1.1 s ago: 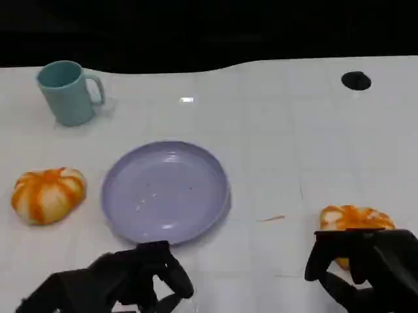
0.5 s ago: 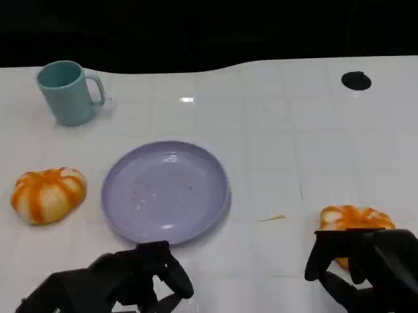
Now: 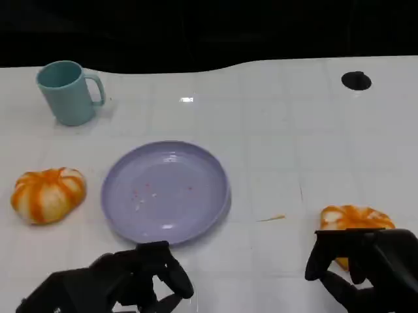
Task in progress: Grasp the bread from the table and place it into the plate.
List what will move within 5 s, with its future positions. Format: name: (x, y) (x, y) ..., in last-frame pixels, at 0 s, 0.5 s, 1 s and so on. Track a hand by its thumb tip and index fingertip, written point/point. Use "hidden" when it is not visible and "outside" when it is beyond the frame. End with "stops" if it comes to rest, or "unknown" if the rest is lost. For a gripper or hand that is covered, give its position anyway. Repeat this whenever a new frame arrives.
orange-striped bread bun: (357, 236) (357, 236) (357, 236) (357, 236) (355, 233) (343, 215) (335, 202) (289, 181) (232, 171) (190, 169) (184, 192)
left robot hand: (178, 297)/(189, 294) (178, 297)/(189, 294) (178, 296)/(189, 293) (179, 295)/(190, 293) (180, 296)/(191, 294) (181, 297)/(192, 295) (183, 296)/(194, 294) (186, 296)/(197, 293) (189, 298)/(200, 296) (200, 304)/(211, 302) (198, 307)/(209, 305)
right robot hand: (323, 276)/(310, 276) (338, 268)/(318, 243) (350, 271)/(324, 210) (347, 277)/(324, 209) (341, 264)/(323, 210) (325, 242)/(314, 202) (315, 228)/(309, 197) (270, 210)/(267, 181) (216, 200)/(210, 173) (175, 194)/(165, 164) (175, 206)/(152, 158)

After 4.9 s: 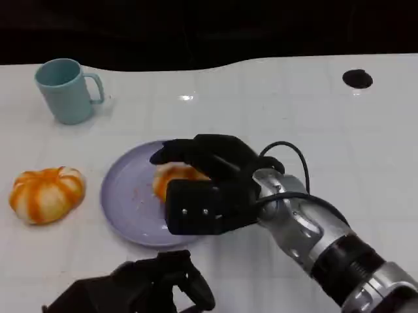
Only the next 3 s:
orange-striped bread bun: (185, 190) (182, 202) stops
left robot hand: (199, 308)/(210, 306) (195, 303)/(206, 300) (197, 302)/(208, 299) (197, 305)/(207, 302) (194, 302)/(204, 299) (189, 302)/(200, 299) (184, 301)/(195, 299)
right robot hand: (174, 206)/(152, 160) (178, 206)/(153, 153) (208, 210)/(181, 151) (259, 245)/(234, 201) (309, 253)/(289, 254) (319, 262)/(301, 263) (329, 271)/(314, 272)

